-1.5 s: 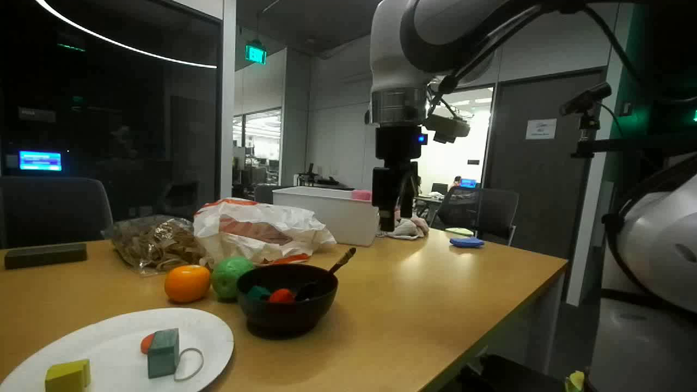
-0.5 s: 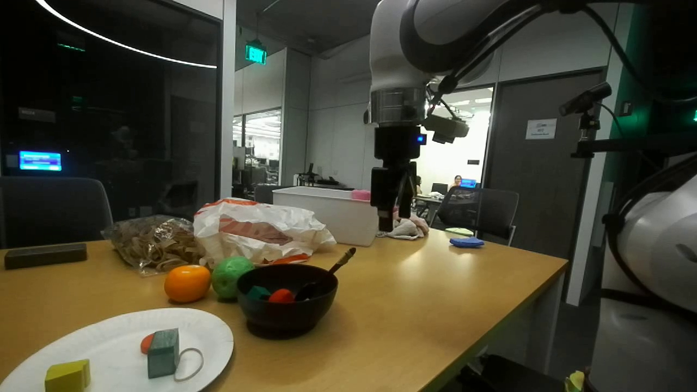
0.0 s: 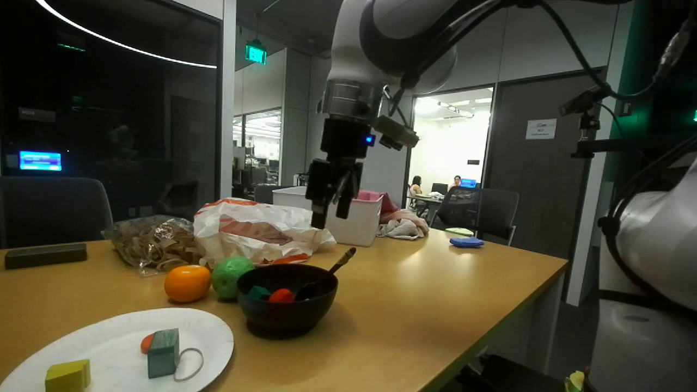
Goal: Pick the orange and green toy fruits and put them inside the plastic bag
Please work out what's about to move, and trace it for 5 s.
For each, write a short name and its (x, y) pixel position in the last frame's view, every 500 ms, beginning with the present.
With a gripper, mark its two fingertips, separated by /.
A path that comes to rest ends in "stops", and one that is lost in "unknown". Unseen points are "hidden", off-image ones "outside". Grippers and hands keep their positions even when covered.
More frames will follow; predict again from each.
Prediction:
green toy fruit: (233, 279) (233, 279) (233, 279) (234, 278) (234, 278) (226, 267) (218, 208) (236, 202) (246, 224) (245, 229) (244, 234)
gripper: (341, 217)/(320, 227) (274, 236)/(245, 247) (237, 248)/(217, 274) (232, 250)/(216, 276) (235, 264)/(222, 285) (226, 256)/(214, 277) (213, 194)/(201, 215) (238, 187)/(227, 207) (247, 217)/(235, 236) (247, 218)/(235, 237) (238, 214)/(217, 233)

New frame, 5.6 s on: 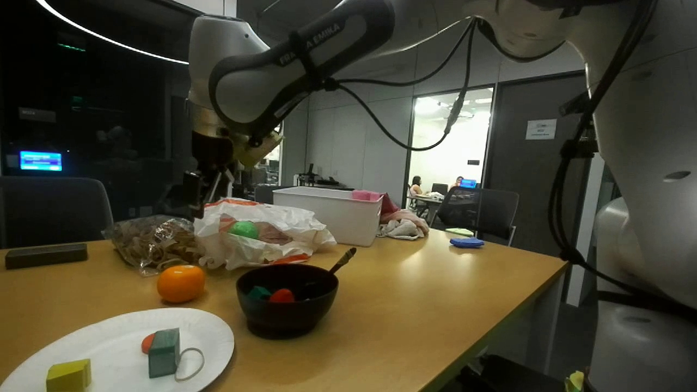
orange toy fruit: (181, 283) (181, 283) (167, 283) (158, 284) (152, 284) (146, 285) (141, 286) (140, 265) (168, 227) (237, 200) (256, 207)
gripper: (221, 195)/(199, 216) (201, 252)/(173, 269) (200, 273)/(175, 293) (190, 276)/(170, 297) (182, 277)/(168, 290) (179, 277)/(154, 300) (165, 276)/(142, 302) (159, 274)/(139, 296) (181, 199)/(158, 213) (254, 192)/(232, 202) (286, 210)/(264, 222)

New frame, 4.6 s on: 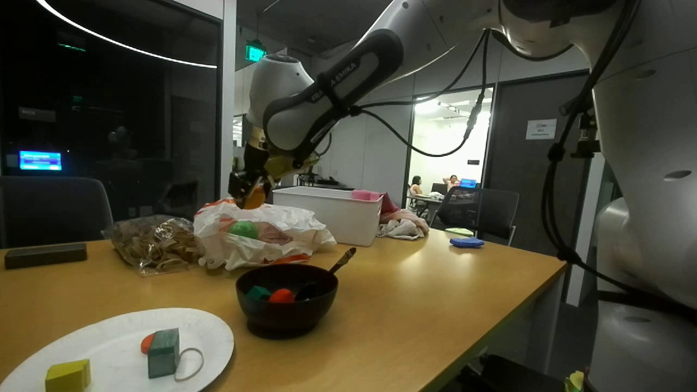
orange toy fruit: (251, 195) (258, 209) (265, 224) (268, 231) (269, 233) stops
gripper: (263, 196)/(241, 206) (286, 213)/(264, 226) (279, 229)/(258, 244) (279, 224)/(259, 239) (274, 223)/(249, 240) (256, 211)/(231, 227) (239, 206)/(210, 220) (244, 225)/(217, 241) (252, 246)/(231, 267) (247, 248)/(237, 258) (242, 250)/(241, 251)

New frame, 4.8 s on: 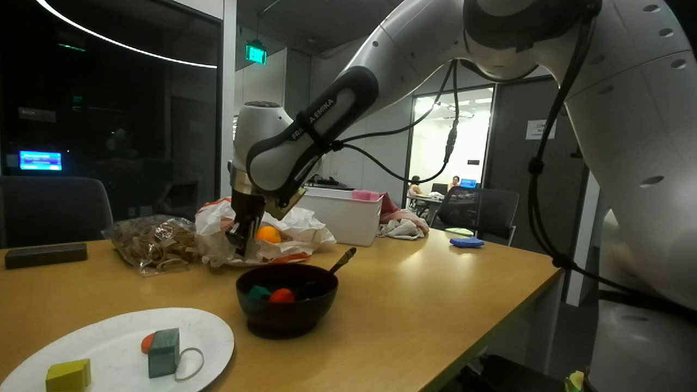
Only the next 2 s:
gripper: (244, 250)/(241, 254) (233, 228)/(231, 229) (224, 186)/(222, 188) (235, 236)/(234, 237) (230, 221)/(220, 229)

